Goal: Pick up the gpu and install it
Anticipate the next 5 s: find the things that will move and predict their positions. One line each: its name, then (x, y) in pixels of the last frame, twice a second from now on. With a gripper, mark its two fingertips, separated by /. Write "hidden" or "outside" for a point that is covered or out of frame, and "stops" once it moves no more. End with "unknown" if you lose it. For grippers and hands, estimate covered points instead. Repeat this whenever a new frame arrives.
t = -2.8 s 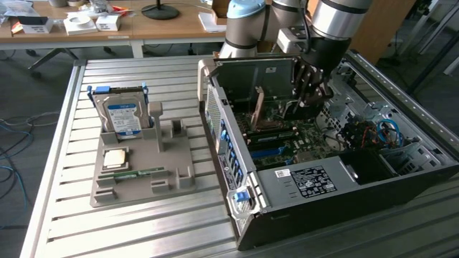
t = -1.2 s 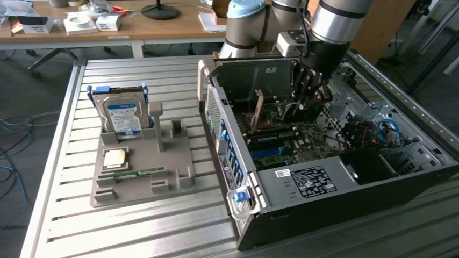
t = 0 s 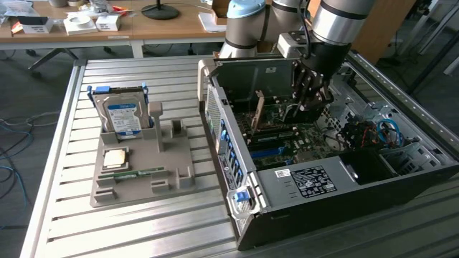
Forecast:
graphics card with metal bracket: (285, 115) (285, 116) (285, 117) (284, 119) (284, 120) (283, 121) (283, 122) stops
gripper: (295, 110)/(298, 115) (295, 110)/(298, 115) (295, 111)/(298, 116) (294, 113)/(297, 118) (293, 115)/(296, 120) (293, 116)/(296, 121) stops

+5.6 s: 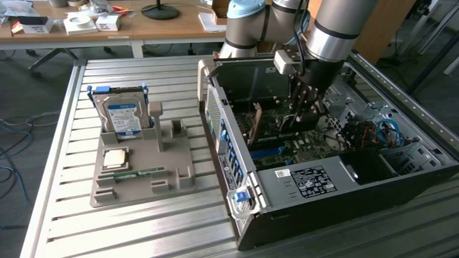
graphics card with metal bracket: (282, 126) (282, 128) (283, 130) (283, 131) (283, 131) (282, 132) (281, 133) (280, 134) (278, 135) stops
gripper: (292, 120)/(295, 125) (293, 122)/(296, 127) (294, 124)/(297, 129) (295, 125)/(298, 130) (294, 125)/(297, 130) (293, 125)/(295, 130) (292, 126)/(295, 131) (290, 128)/(293, 133) (289, 130)/(292, 135) stops

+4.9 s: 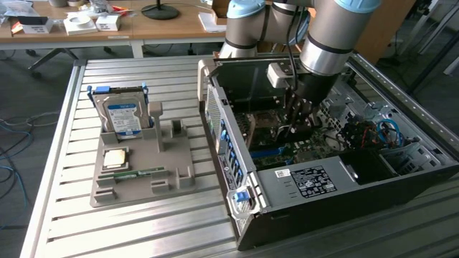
graphics card with metal bracket: (276, 136) (275, 137) (274, 138) (272, 139) (271, 140) (270, 140) (269, 141) (267, 142) stops
gripper: (287, 131)/(290, 136) (287, 132)/(290, 138) (285, 133)/(288, 139) (284, 135)/(287, 140) (283, 136)/(286, 141) (282, 136)/(285, 141) (281, 137)/(283, 142) (279, 138)/(282, 144) stops

